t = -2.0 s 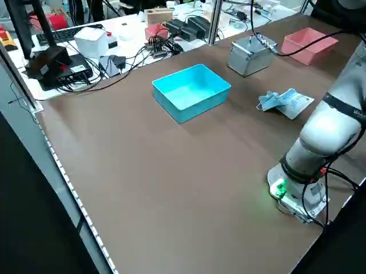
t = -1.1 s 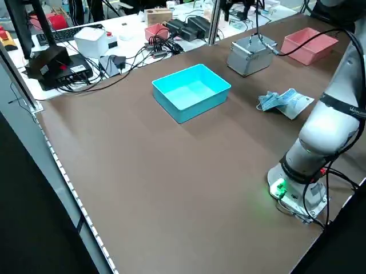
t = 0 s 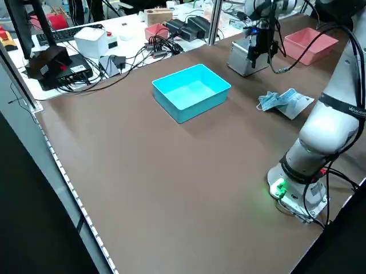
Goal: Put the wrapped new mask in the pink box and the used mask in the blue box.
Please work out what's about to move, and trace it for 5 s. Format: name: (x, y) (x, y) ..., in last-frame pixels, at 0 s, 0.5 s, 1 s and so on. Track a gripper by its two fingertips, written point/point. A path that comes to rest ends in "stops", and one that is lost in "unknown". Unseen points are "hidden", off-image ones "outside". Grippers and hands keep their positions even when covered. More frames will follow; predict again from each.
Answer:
crumpled blue face mask: (272, 101) (272, 101) (272, 101) (273, 101) (273, 102) (267, 87) (259, 68) (240, 54) (201, 50) (198, 62) (195, 74)
left gripper: (253, 67)/(269, 64) (260, 82)/(274, 79) (265, 92)/(276, 90) (267, 94)/(274, 92) (269, 96)/(272, 95) (264, 82)/(266, 81) (256, 62)/(258, 61) (238, 47)/(240, 46) (198, 42)/(200, 42) (195, 55)/(197, 54) (192, 67)/(194, 66)
right gripper: outside outside outside outside (311, 87)/(322, 90) (309, 90)/(320, 93) (306, 95)/(317, 97) (304, 98)/(314, 100) (303, 99)/(311, 100) (301, 99)/(308, 100) (300, 98)/(304, 99)

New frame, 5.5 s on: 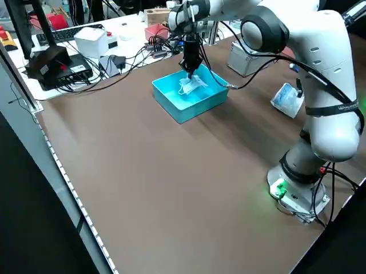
crumpled blue face mask: (192, 84) (192, 89) (191, 93) (190, 96) stops
mask in plastic wrapper: (288, 100) (295, 79) (301, 58) (307, 41) (310, 41) (313, 40) (313, 43) (312, 47) (311, 50) stops
left gripper: (189, 78)/(191, 78) (185, 59)/(193, 58) (182, 40)/(195, 38) (180, 24)/(198, 21) (185, 20)/(202, 16) (190, 16)/(207, 12) (194, 14)/(211, 9) (198, 11)/(214, 7) (201, 9)/(217, 5) outside outside
right gripper: (299, 97)/(301, 98) (304, 73)/(306, 74) (309, 50)/(311, 50) (314, 30)/(316, 31) (316, 29)/(320, 29) (319, 27)/(323, 28) outside outside outside outside outside

